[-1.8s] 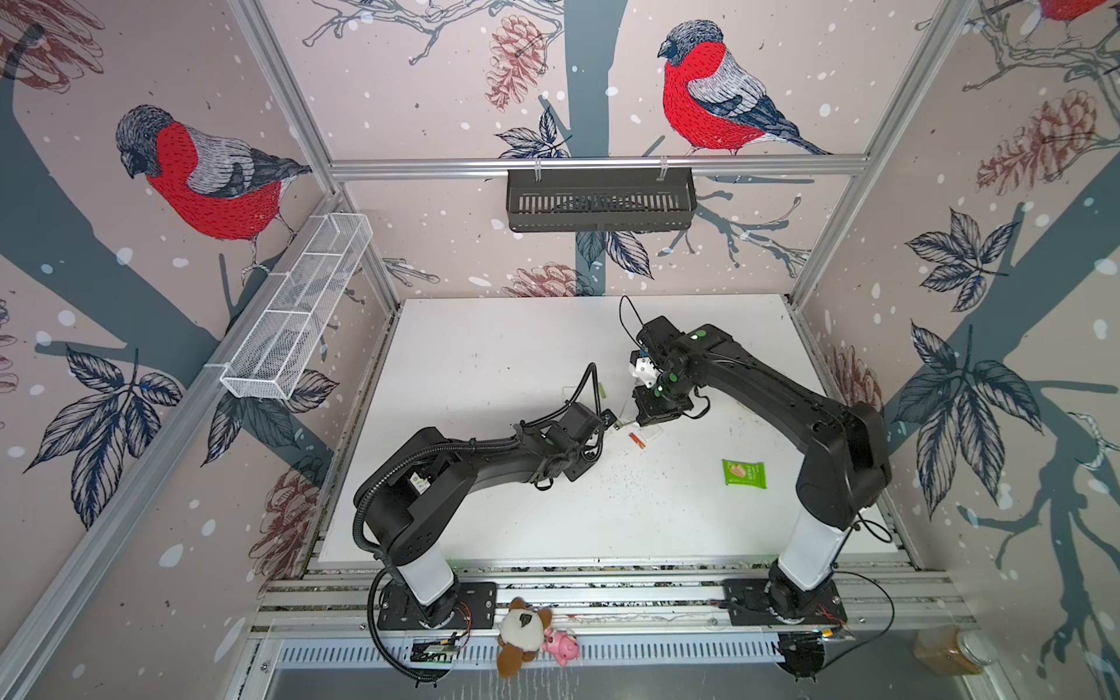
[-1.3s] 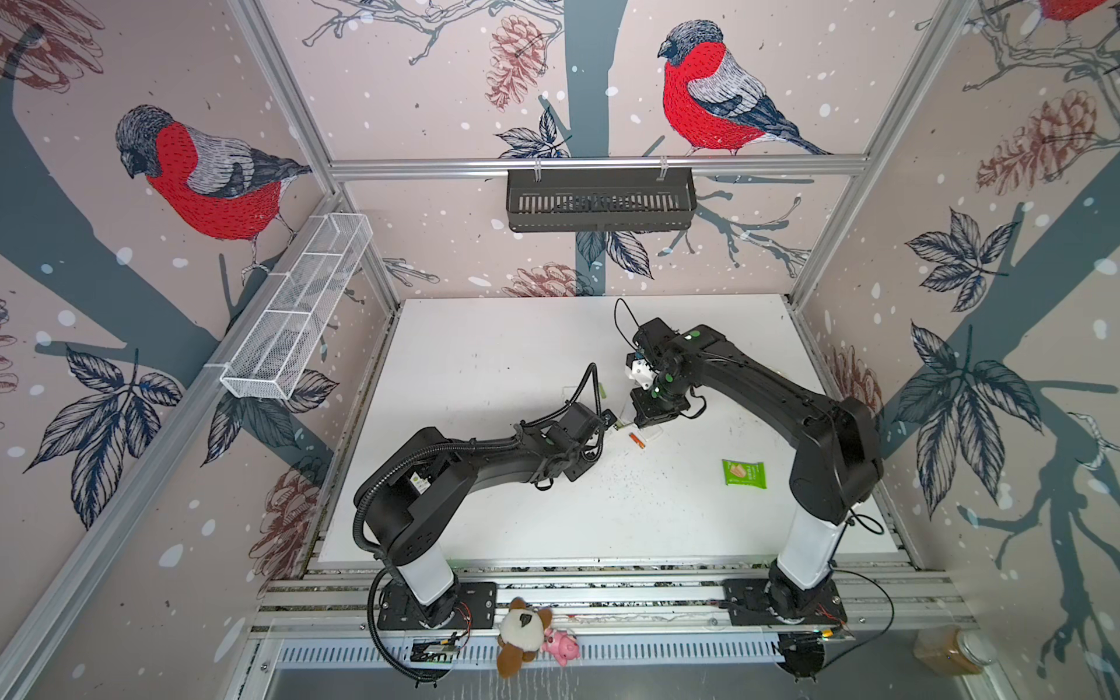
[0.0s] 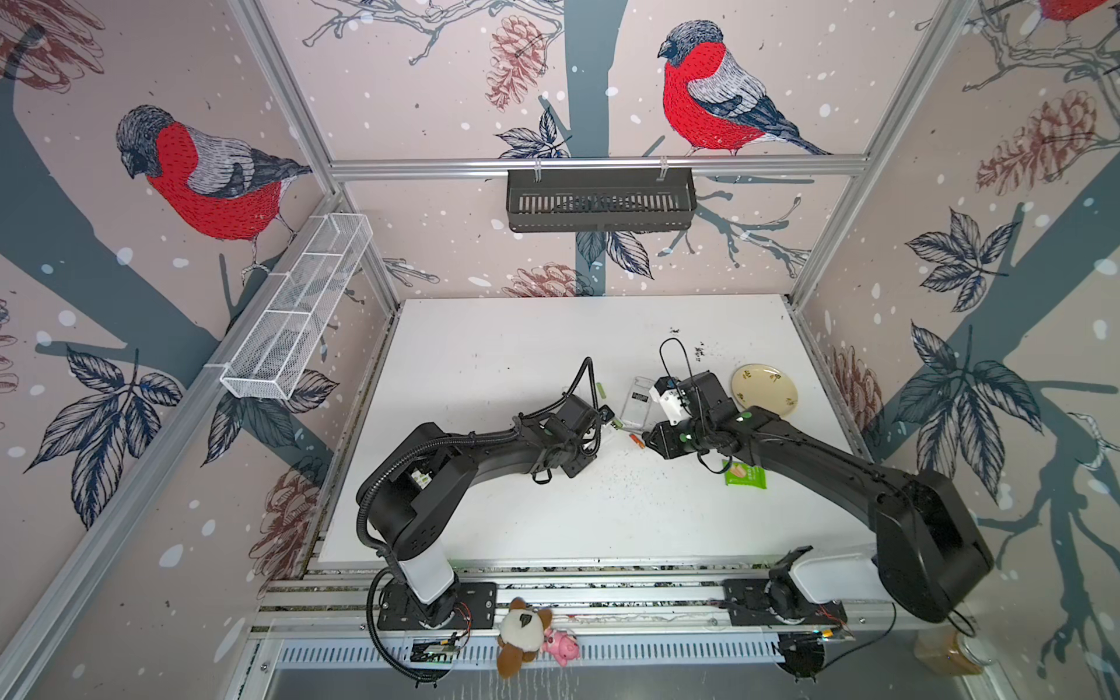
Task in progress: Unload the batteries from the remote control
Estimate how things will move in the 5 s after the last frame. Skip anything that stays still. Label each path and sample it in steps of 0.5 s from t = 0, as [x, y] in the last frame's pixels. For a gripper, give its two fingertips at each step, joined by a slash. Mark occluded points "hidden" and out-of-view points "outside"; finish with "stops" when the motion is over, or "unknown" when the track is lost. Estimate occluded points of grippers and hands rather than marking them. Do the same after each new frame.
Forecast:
robot's right gripper: [643, 439]/[649, 437] [643, 435]/[648, 434] [648, 423]/[654, 421] [644, 426]/[650, 425] [644, 427]/[650, 426] [643, 422]/[649, 421] [641, 423]/[647, 422] [641, 424]/[647, 423] [642, 426]/[648, 425] [637, 426]/[643, 426] [644, 409]/[651, 409]

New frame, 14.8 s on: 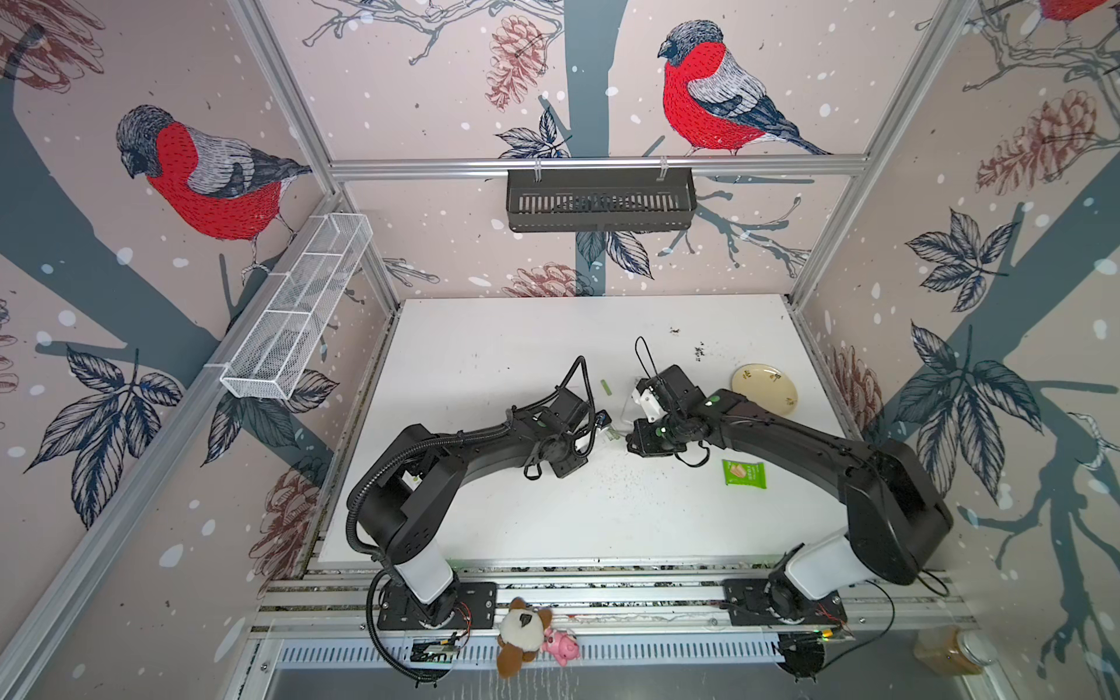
screwdriver with black and yellow handle: [633, 439] [635, 426] [638, 422] [672, 420] [728, 416] [722, 416] [716, 416] [711, 416] [689, 425] [667, 433] [658, 436]
robot's left gripper: [567, 441]/[579, 462] [571, 431]/[582, 451] [567, 431]/[579, 452] [563, 433]/[576, 452] [555, 413]/[582, 444] [543, 366]/[581, 384] [486, 362]/[529, 365] [412, 411]/[456, 392] [403, 469]/[441, 439] [407, 487]/[442, 456] [404, 479]/[429, 458]
robot's right gripper: [628, 444]/[634, 444] [625, 431]/[632, 431] [623, 425]/[630, 425] [661, 417]/[669, 418] [719, 421]/[725, 424] [712, 433]/[718, 437] [710, 427]/[715, 430] [706, 424]/[711, 427] [682, 434]/[687, 436] [683, 413]/[708, 422] [652, 394]/[678, 397]

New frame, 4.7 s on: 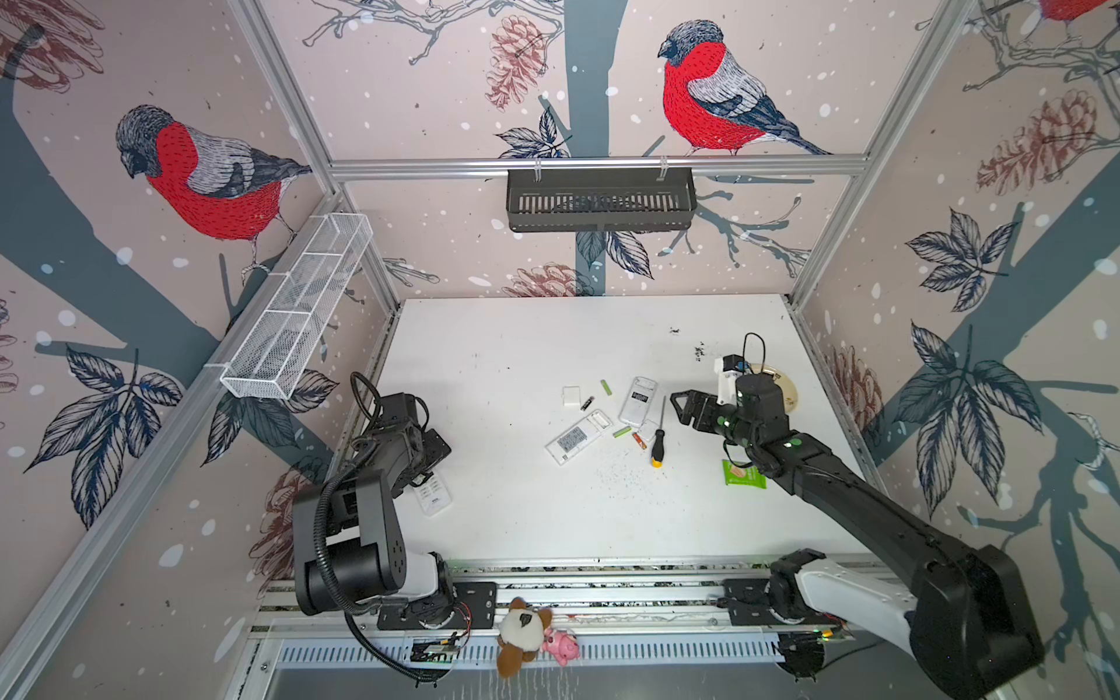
white remote control with green buttons: [431, 490] [434, 486] [458, 475] [482, 463] [493, 455] [501, 448] [539, 420] [578, 391] [593, 394] [593, 418] [593, 430]
robot's left gripper: [404, 486]/[438, 457] [409, 471]/[428, 455] [443, 452]/[458, 435] [471, 446]/[483, 427] [475, 445]/[486, 426] [478, 434]/[488, 415] [518, 386]/[532, 357] [575, 375]/[587, 345] [584, 379]/[591, 359] [582, 406]/[584, 400] [577, 418]/[579, 413]
robot's right gripper: [672, 396]/[699, 401] [648, 396]/[674, 399] [617, 416]/[641, 414] [528, 451]/[543, 435] [501, 464]/[511, 453] [515, 457]/[518, 455] [603, 398]/[607, 395] [623, 398]/[627, 394] [611, 407]/[615, 403] [612, 435]/[615, 430] [605, 460]/[618, 447]

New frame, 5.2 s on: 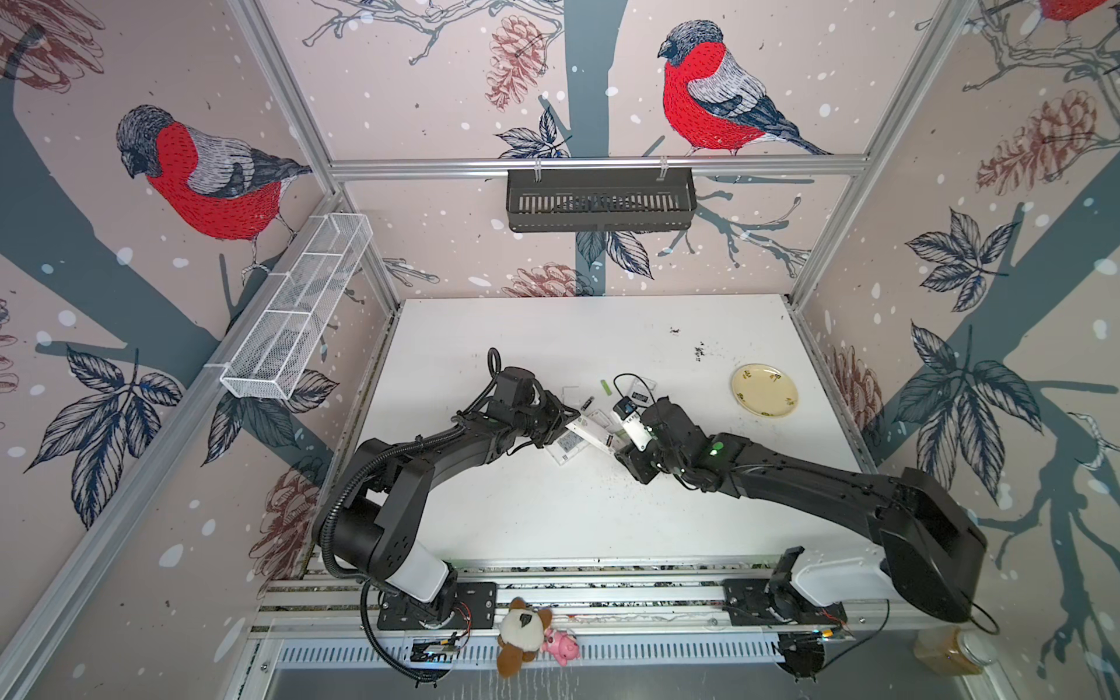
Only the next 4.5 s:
screwdriver with black and yellow handle: hidden [658, 436] [658, 436] [658, 436] [659, 436] [661, 436] [657, 424] [649, 405] [633, 406] [622, 419]
white remote control with green buttons: [593, 430] [591, 427] [591, 428] [590, 428] [582, 444] [570, 469] [565, 480] stops
robot's left gripper: [576, 418]/[579, 413] [575, 409]/[578, 405] [576, 406]/[579, 403] [572, 404]/[576, 401] [557, 427]/[561, 424] [549, 462]/[552, 458] [533, 478]/[550, 452] [516, 468]/[540, 435] [572, 398]/[593, 373] [588, 404]/[602, 383]
robot's right gripper: [613, 454]/[628, 441] [611, 440]/[626, 432] [603, 441]/[616, 436] [608, 447]/[619, 444] [630, 436]/[647, 434] [648, 453]/[666, 455] [657, 443]/[664, 444] [669, 418]/[678, 417] [628, 432]/[635, 427] [622, 438]/[629, 431]

